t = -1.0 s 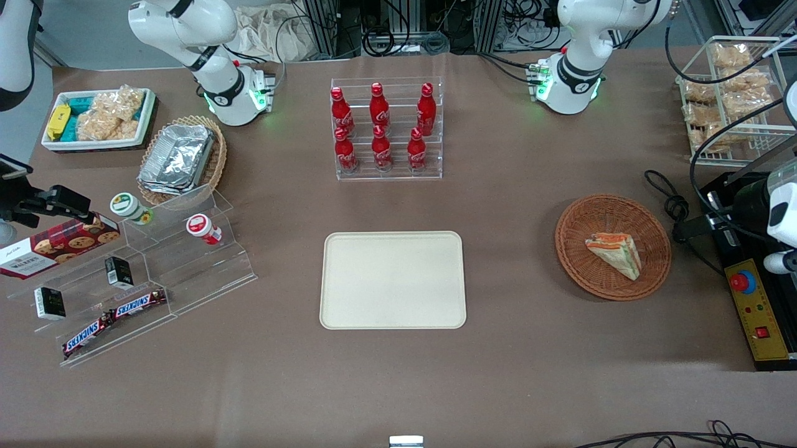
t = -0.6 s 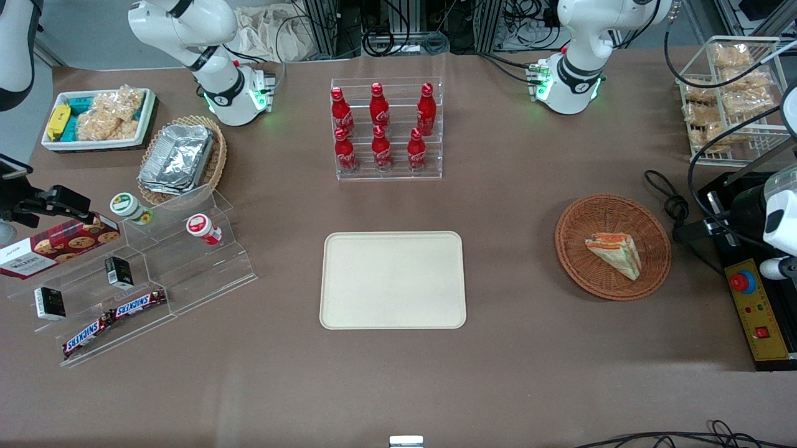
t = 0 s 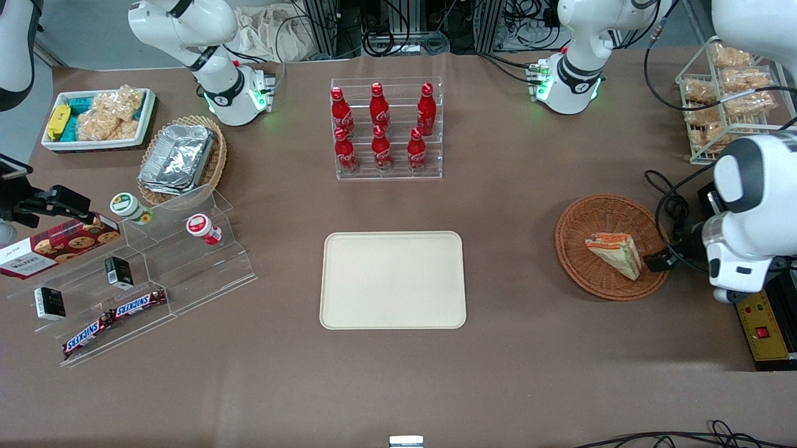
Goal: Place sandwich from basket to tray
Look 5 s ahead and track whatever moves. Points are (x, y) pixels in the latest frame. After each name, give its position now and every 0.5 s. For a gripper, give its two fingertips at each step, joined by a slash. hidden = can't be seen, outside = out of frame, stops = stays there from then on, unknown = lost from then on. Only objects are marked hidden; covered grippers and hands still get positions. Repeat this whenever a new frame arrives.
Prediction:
wrapped triangular sandwich: (616, 254) (616, 254) (613, 250) (610, 247) (512, 259) hidden hidden (437, 279) stops
gripper: (651, 267)/(681, 244) (625, 267)/(644, 241) (614, 266)/(627, 246) (615, 255)/(623, 246) (514, 274)/(521, 270) (445, 286)/(453, 284) (432, 280)/(439, 279) (426, 286)/(450, 283) (476, 282)/(514, 274) (568, 236)/(611, 232) unknown

